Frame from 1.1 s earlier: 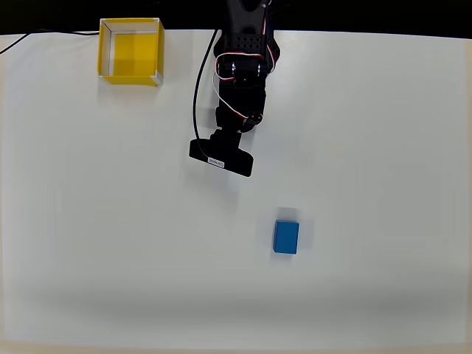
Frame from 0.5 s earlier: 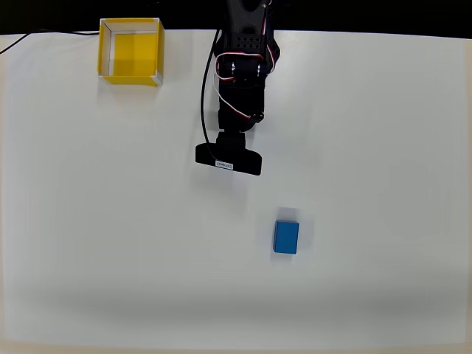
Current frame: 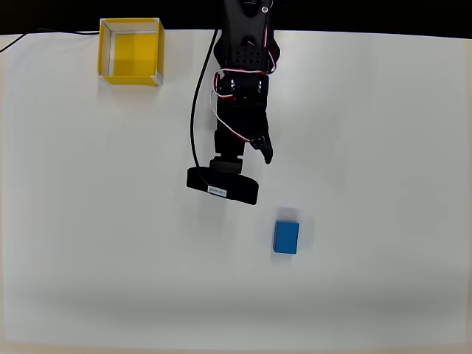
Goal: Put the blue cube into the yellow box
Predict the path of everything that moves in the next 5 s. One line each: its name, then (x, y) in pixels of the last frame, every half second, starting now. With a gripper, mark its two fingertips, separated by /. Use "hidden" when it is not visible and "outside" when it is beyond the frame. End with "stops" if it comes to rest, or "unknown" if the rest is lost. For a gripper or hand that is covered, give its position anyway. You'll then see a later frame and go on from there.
blue cube: (286, 237) (286, 237) (286, 237) (286, 237) (287, 237) (250, 251) (154, 246) (88, 178) (98, 115) (108, 52) (124, 54)
gripper: (236, 164)/(263, 167) (251, 225)/(294, 233) (263, 233)/(307, 244) (274, 240)/(317, 249) (281, 234)/(300, 237) (260, 243)/(278, 244) (129, 258)/(150, 265) (54, 133)/(67, 150) (78, 52)/(83, 72) (109, 44)/(110, 63) (126, 45)/(127, 64)

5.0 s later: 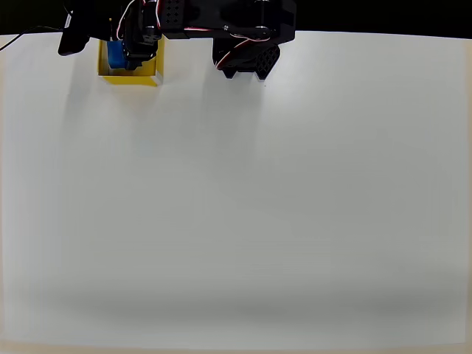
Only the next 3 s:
gripper: (126, 45)/(127, 64) (134, 43)/(134, 66) (133, 37)/(135, 73) (118, 43)/(125, 84) (129, 109)/(144, 131) (210, 149)/(210, 149) (237, 134)/(237, 134)

